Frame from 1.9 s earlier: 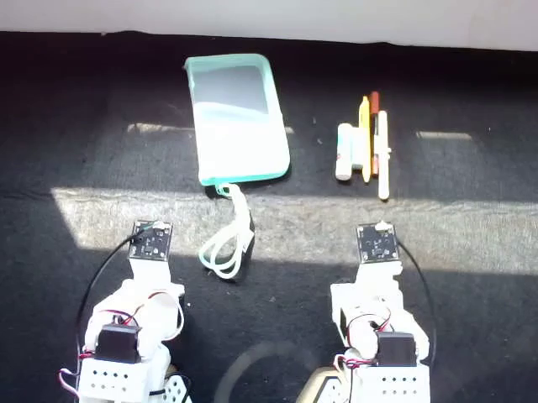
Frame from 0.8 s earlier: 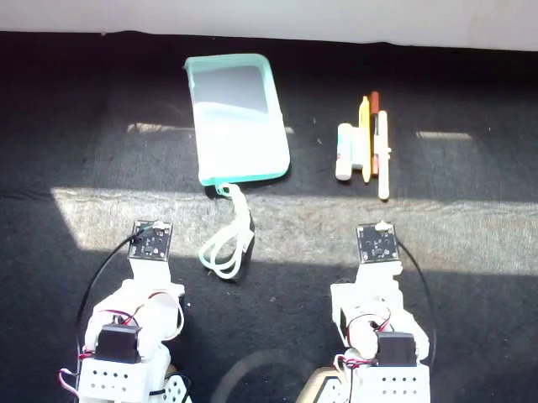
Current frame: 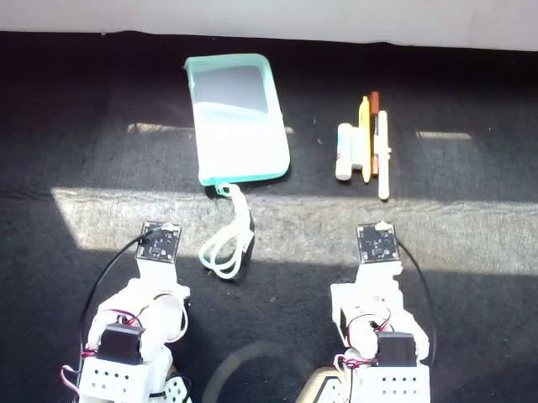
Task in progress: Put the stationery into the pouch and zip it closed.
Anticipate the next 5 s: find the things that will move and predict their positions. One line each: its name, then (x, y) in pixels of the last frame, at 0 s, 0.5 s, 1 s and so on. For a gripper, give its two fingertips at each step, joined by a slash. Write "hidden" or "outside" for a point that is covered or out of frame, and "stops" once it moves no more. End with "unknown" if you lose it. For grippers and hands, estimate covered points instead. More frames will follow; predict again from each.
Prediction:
translucent mint zipper pouch: (238, 120) (238, 120) (238, 120) (238, 120) (238, 120) (238, 120) (238, 120) (238, 120) (235, 117) (230, 120) (227, 146)
left gripper: (169, 297)/(161, 296) (150, 290)/(141, 290) (90, 244)/(91, 243) (81, 220)/(80, 219) (108, 212)/(95, 210) (111, 216)/(98, 214) (115, 220)/(100, 217) (120, 227)/(105, 223) (126, 215)/(106, 210) (162, 160)/(108, 164) (173, 130)/(117, 128)
right gripper: (360, 296)/(368, 295) (362, 295)/(371, 294) (361, 252)/(369, 251) (338, 222)/(352, 219) (301, 201)/(324, 195) (251, 200)/(278, 193) (226, 203)/(248, 197) (233, 194)/(244, 190) (241, 161)/(250, 157) (235, 124)/(244, 120) (225, 113)/(233, 108)

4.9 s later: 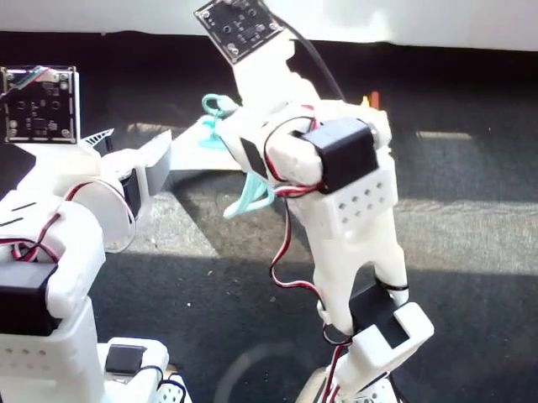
translucent mint zipper pouch: (227, 144) (229, 154) (229, 154) (229, 154) (229, 154) (228, 158) (230, 153) (234, 150) (235, 151) (220, 151) (207, 186)
left gripper: (170, 131)/(113, 129) (186, 128)/(133, 125) (202, 148)/(155, 152) (206, 151)/(157, 148) (201, 145)/(150, 141) (181, 144)/(155, 141) (171, 149)/(163, 144) (174, 151)/(167, 147) (176, 151)/(169, 147) (155, 134)/(148, 129) (146, 161)/(139, 156)
right gripper: (225, 110)/(233, 105) (225, 123)/(233, 118) (225, 125)/(233, 120) (225, 124)/(233, 119) (225, 124)/(233, 119) (222, 127)/(229, 122) (283, 111)/(291, 106) (334, 107)/(342, 102) (340, 111)/(348, 107) (346, 125)/(372, 112) (378, 128)/(392, 128)

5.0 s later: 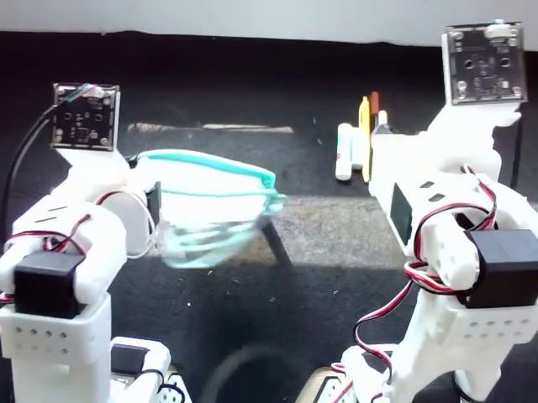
translucent mint zipper pouch: (207, 186) (197, 177) (187, 169) stops
white and green glue stick: (344, 152) (344, 152) (344, 152) (342, 161) (341, 171) (339, 190) (338, 201) (346, 200) (357, 198) stops
white and blue eraser: (357, 148) hidden hidden hidden hidden hidden hidden hidden (372, 192) (376, 193) (378, 193)
left gripper: (146, 161)/(139, 156) (137, 155)/(129, 150) (128, 149)/(120, 144) stops
right gripper: (378, 128)/(392, 128) (359, 141)/(376, 140) (339, 154)/(361, 151) (338, 161)/(360, 157) (337, 167)/(359, 162) (335, 182)/(357, 177) (333, 186)/(356, 180) (331, 184)/(356, 177) (329, 186)/(354, 177) (338, 191)/(359, 182) (342, 193)/(360, 184)

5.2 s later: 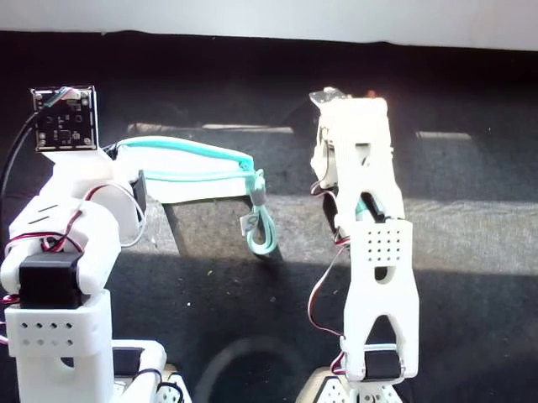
translucent mint zipper pouch: (186, 169) (186, 169) (186, 169) (186, 168) (186, 167) (186, 162) (190, 157) (191, 155) (192, 154) (193, 150) (194, 149)
white and green glue stick: (356, 198) (347, 175) (371, 118) (281, 107) (191, 95) (160, 92) (178, 103) (185, 112) (186, 111) hidden hidden
left gripper: (125, 149)/(118, 145) (125, 149)/(118, 145) (125, 149)/(118, 145) (125, 148)/(117, 144) (124, 146)/(117, 142) (124, 139)/(116, 135) (133, 134)/(125, 130) (136, 126)/(128, 122) (136, 122)/(129, 119) (131, 116)/(124, 112) (130, 114)/(123, 111)
right gripper: (342, 192)/(358, 184) (338, 170)/(353, 164) (362, 105)/(379, 102) (266, 97)/(292, 89) (171, 89)/(204, 76) (137, 89)/(168, 77) (159, 101)/(186, 91) (166, 110)/(193, 100) (167, 110)/(194, 100) (170, 112)/(203, 100) (251, 91)/(282, 84)

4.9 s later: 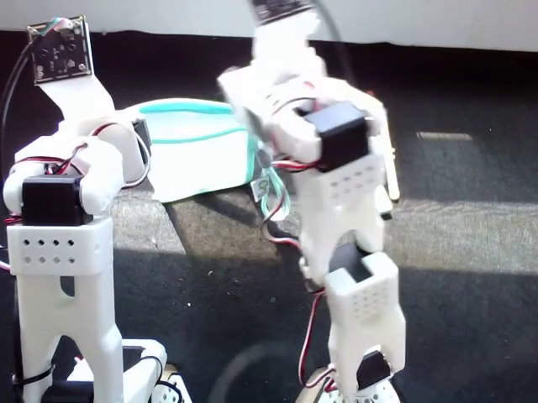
white and blue eraser: (378, 193) (378, 193) (378, 193) (378, 193) (369, 189) (342, 168) (338, 148) (302, 123) (245, 96) (194, 81) (182, 91)
right gripper: (224, 82)/(256, 74) (361, 128)/(386, 125) (361, 165)/(386, 158) (361, 190)/(385, 181) (356, 185)/(371, 176) (331, 163)/(346, 155) (327, 140)/(343, 135) (289, 117)/(309, 111) (228, 93)/(254, 85) (173, 81)/(203, 71) (163, 90)/(191, 80)

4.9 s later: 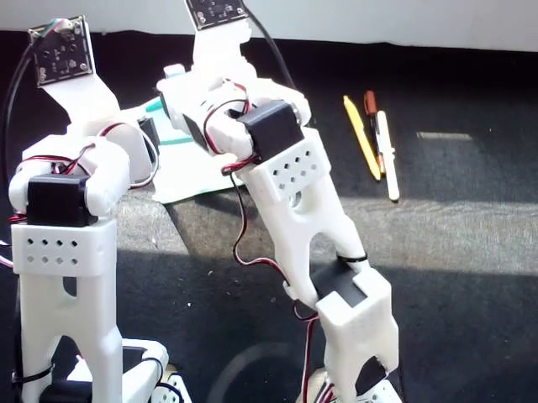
white and blue eraser: (181, 87) (189, 104) hidden hidden hidden hidden hidden hidden hidden hidden hidden
yellow pen: (362, 138) (362, 138) (362, 138) (362, 138) (362, 138) (362, 138) (362, 138) (361, 136) (358, 116) (331, 87) (277, 81)
right gripper: (161, 86)/(189, 77) (171, 102)/(198, 93) (182, 133)/(214, 121) (321, 42)/(353, 42) (366, 113)/(388, 113) (353, 128)/(375, 123) (348, 137)/(367, 130) (352, 133)/(364, 128) (351, 99)/(363, 96) (322, 52)/(338, 50) (259, 36)/(281, 36)

